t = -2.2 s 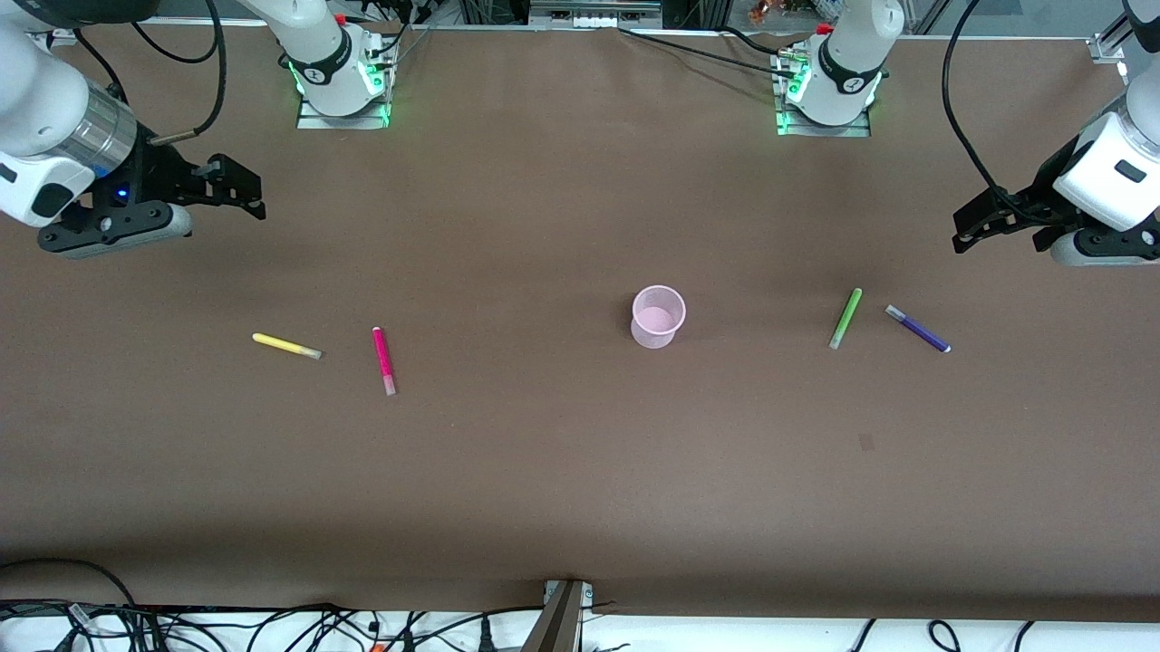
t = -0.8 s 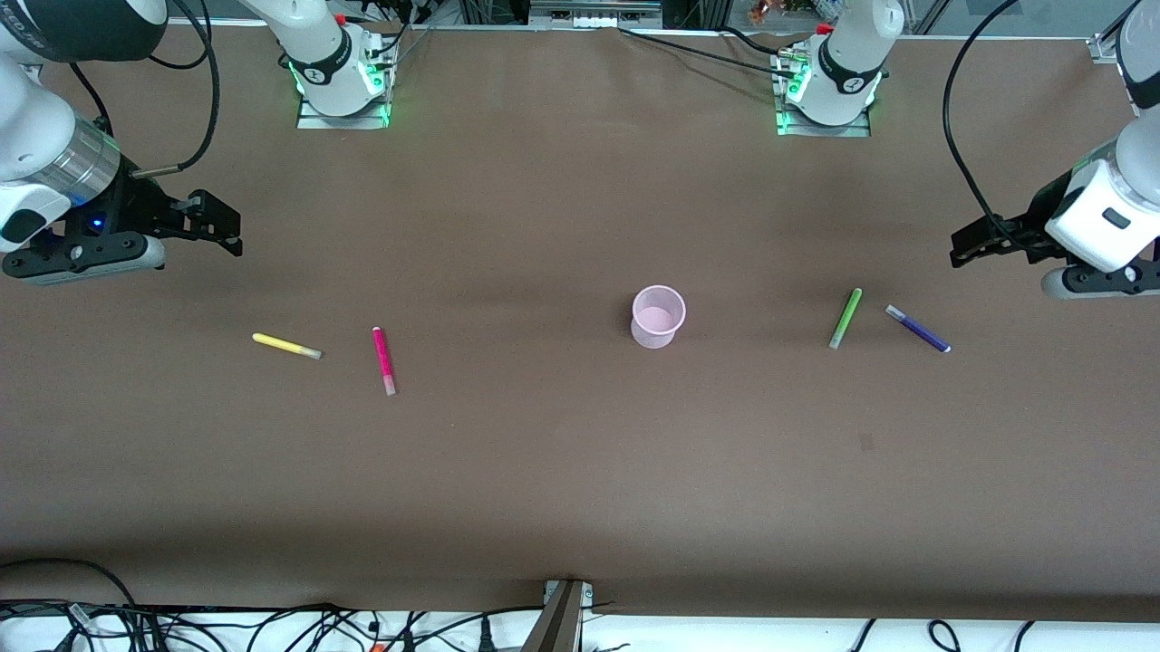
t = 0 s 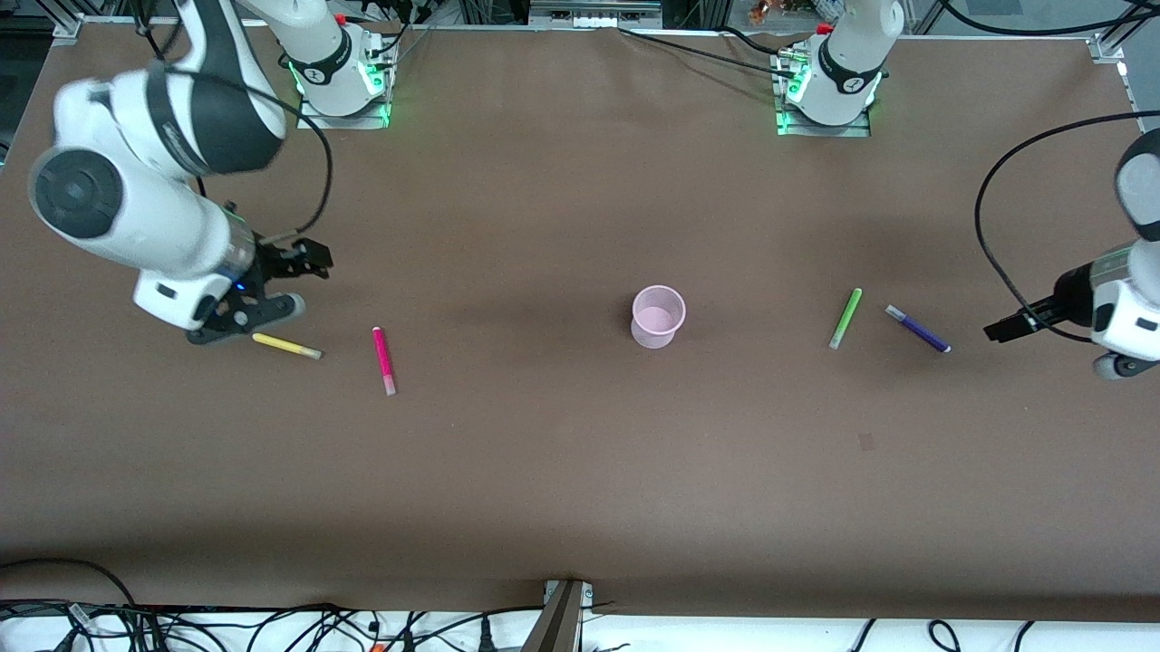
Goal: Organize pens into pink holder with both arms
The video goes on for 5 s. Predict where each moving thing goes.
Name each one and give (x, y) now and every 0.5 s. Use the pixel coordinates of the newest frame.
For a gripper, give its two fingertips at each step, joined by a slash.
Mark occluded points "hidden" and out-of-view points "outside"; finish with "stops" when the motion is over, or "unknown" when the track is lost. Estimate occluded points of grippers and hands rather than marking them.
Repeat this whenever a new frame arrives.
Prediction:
pink pen: (384, 360) (384, 360) (384, 360) (384, 360) (385, 360) (385, 359) (377, 360) (368, 360) (373, 332) (386, 312) (402, 304)
purple pen: (919, 330) (919, 330) (919, 330) (919, 329) (924, 334) (935, 346) hidden hidden hidden (699, 311) hidden
robot's left gripper: (987, 333)/(1037, 310) (944, 341)/(983, 314) (924, 351)/(954, 326) (918, 347)/(935, 333) (927, 347)/(933, 341) (947, 364)/(954, 359) (886, 344)/(893, 336) (787, 329)/(793, 320) (725, 323)/(730, 314) (706, 315)/(710, 306) (700, 322)/(703, 311)
robot's right gripper: (264, 294)/(323, 275) (318, 340)/(368, 324) (354, 352)/(396, 337) (361, 337)/(398, 324) (375, 333)/(384, 330) (375, 333)/(383, 330) (367, 333)/(375, 330) (354, 327)/(362, 323) (355, 294)/(364, 292) (386, 263)/(394, 264) (401, 260)/(408, 261)

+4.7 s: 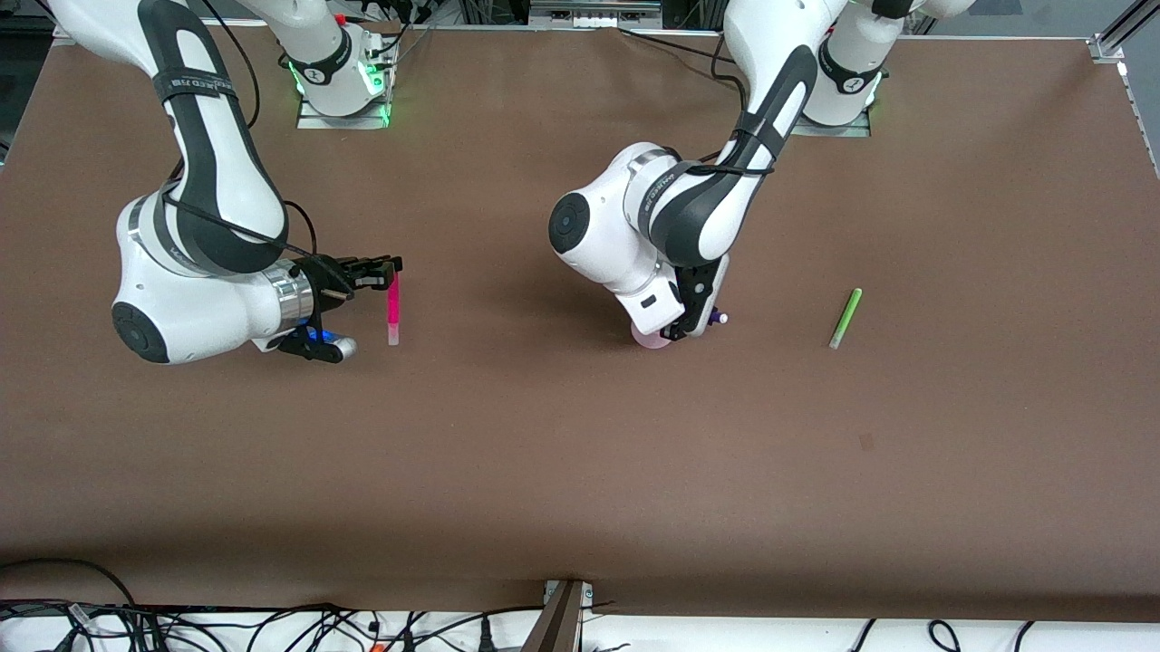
pink pen: (393, 306) (408, 302) (429, 297) (477, 299) (565, 298) (644, 286) (669, 283) (665, 292) (662, 299) stops
purple pen: (700, 312) hidden (660, 308) stops
robot's left gripper: (705, 320)/(708, 310) (697, 329)/(705, 305) (725, 356)/(744, 303) (826, 355)/(870, 307) (894, 341)/(957, 304) (977, 298)/(1056, 276) (1021, 261)/(1098, 261) (1015, 255)/(1090, 254) (1012, 242)/(1086, 240) (975, 240)/(1052, 243) (977, 241)/(1053, 244)
robot's right gripper: (391, 262)/(399, 263) (409, 259)/(416, 262) (432, 256)/(438, 260) (477, 261)/(482, 268) (586, 272)/(590, 281) (681, 246)/(684, 255) (698, 250)/(701, 259) (692, 259)/(695, 267) (687, 265)/(690, 272) (680, 258)/(689, 275) (662, 251)/(684, 288)

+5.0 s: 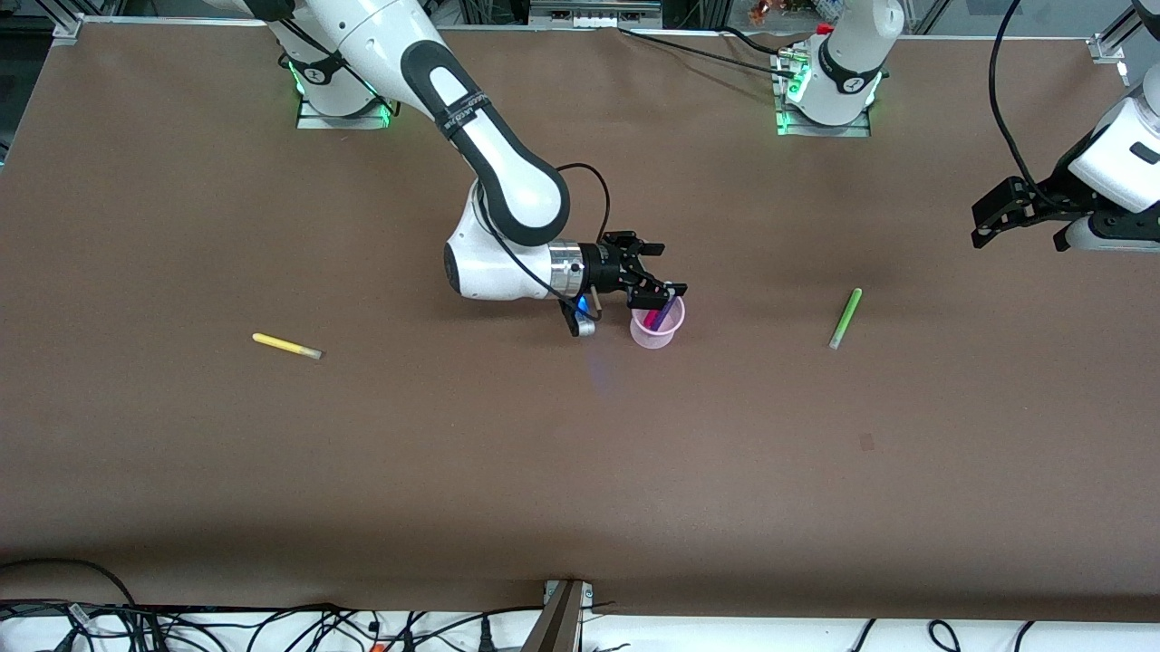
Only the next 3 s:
robot's right gripper: (663, 251)/(685, 288) (616, 266)/(651, 292) (508, 281)/(557, 292) (351, 294)/(406, 293) (245, 259)/(311, 250) (210, 228)/(278, 217) (185, 227)/(254, 214)

